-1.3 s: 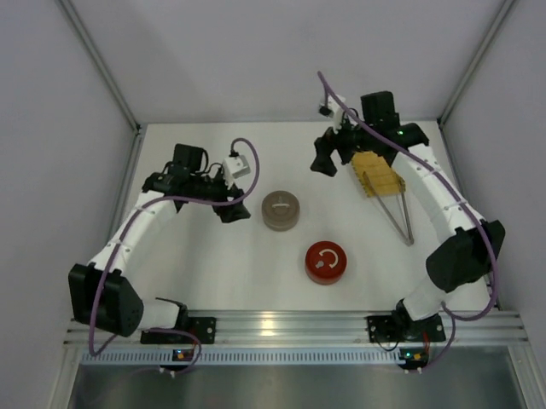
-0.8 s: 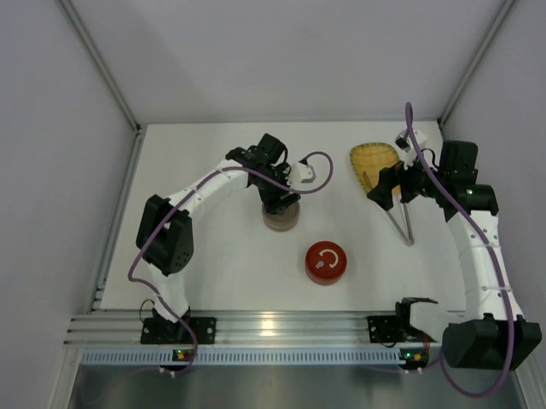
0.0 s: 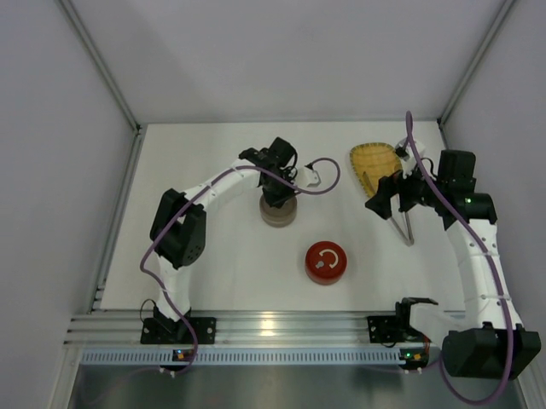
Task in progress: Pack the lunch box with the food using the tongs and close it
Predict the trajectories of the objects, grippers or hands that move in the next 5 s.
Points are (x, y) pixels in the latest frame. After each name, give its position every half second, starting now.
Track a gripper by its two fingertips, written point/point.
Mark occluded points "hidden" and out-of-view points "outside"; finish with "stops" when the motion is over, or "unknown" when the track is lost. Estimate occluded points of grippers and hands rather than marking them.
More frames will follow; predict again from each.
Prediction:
round brown lidded container: (278, 207) (281, 216) (274, 219) (269, 230) (271, 226) (274, 233) (283, 237) (274, 250) (272, 256) (273, 262) (273, 262)
robot's left gripper: (280, 206)/(280, 206) (281, 210)/(281, 210) (273, 213)/(273, 213) (268, 224)/(268, 224) (269, 226)/(269, 227) (272, 230)/(272, 230) (282, 229)/(283, 230) (274, 242)/(274, 243) (269, 247)/(269, 247) (267, 255)/(270, 264) (263, 266)/(265, 279)
robot's right gripper: (366, 203)/(389, 187) (364, 204)/(387, 189) (363, 207)/(385, 192) (363, 208)/(384, 193) stops

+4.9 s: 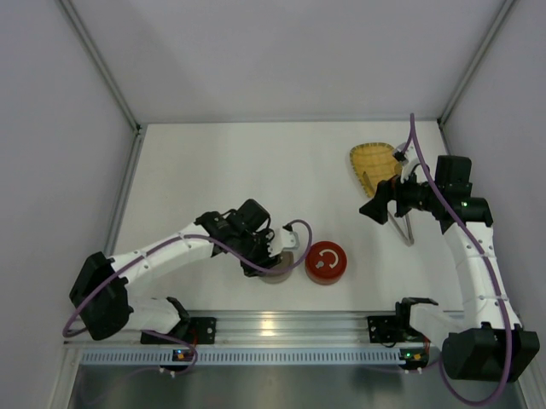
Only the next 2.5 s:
robot's left gripper: (263, 263)/(265, 276) (271, 257)/(271, 257) (268, 252)/(269, 253) (270, 262)/(272, 269) (262, 228)/(273, 251) (213, 212)/(236, 223)
robot's right gripper: (360, 208)/(381, 194) (360, 209)/(380, 195) (360, 210)/(381, 196) (360, 210)/(381, 196) (361, 211)/(382, 197) (368, 229)/(393, 218)

